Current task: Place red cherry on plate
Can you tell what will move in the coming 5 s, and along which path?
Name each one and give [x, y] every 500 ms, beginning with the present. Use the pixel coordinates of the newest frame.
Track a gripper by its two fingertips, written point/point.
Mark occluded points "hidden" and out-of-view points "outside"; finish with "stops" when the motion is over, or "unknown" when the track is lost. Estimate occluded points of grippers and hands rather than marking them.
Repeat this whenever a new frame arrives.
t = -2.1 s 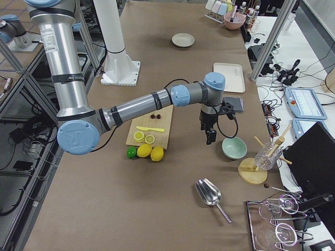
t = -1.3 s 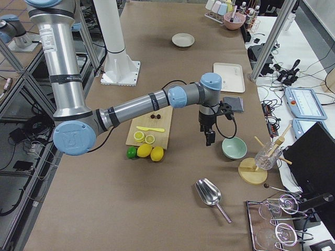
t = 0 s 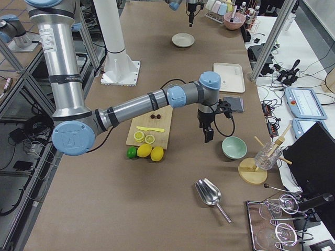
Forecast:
cream round plate: [183, 40] [185, 40] [186, 40] [187, 40] [188, 49] [186, 60] [176, 73] stops
robot's left gripper: [192, 23]/[191, 26] [189, 34]/[188, 37] [188, 37]/[188, 37] [188, 35]/[188, 35] [193, 32]/[193, 32] [183, 56]/[183, 56] [175, 66]/[175, 66] [178, 61]/[179, 64] [189, 36]/[189, 41] [194, 12]/[192, 16] outside/[192, 2]

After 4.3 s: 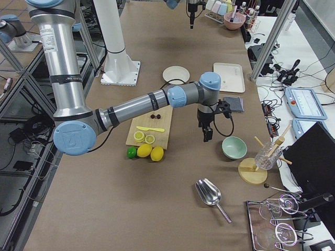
robot's left gripper: [193, 20]/[192, 24] [194, 1]/[192, 6] outside/[191, 1] stops
robot's right gripper: [201, 128]/[206, 141] [200, 128]/[205, 142] [200, 121]/[204, 135] [189, 89]/[188, 101] [171, 89]/[170, 101] [163, 105]/[164, 117] [161, 112]/[161, 124] [160, 109]/[160, 120] [160, 110]/[159, 121] [159, 113]/[159, 119] [161, 112]/[161, 115]

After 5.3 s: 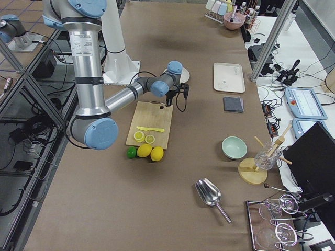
dark red cherry pair: [164, 107] [167, 91] [170, 76] [172, 66] [173, 72] hidden hidden hidden hidden hidden [173, 75]
robot's right gripper: [168, 104]/[168, 107] [179, 80]/[179, 83] [182, 61]/[181, 63] [176, 64]/[175, 66] [176, 68]/[175, 71] [180, 65]/[177, 73] [189, 73]/[188, 82] [196, 99]/[197, 110] [192, 128]/[193, 142] [189, 153]/[191, 170] [191, 157]/[193, 175]

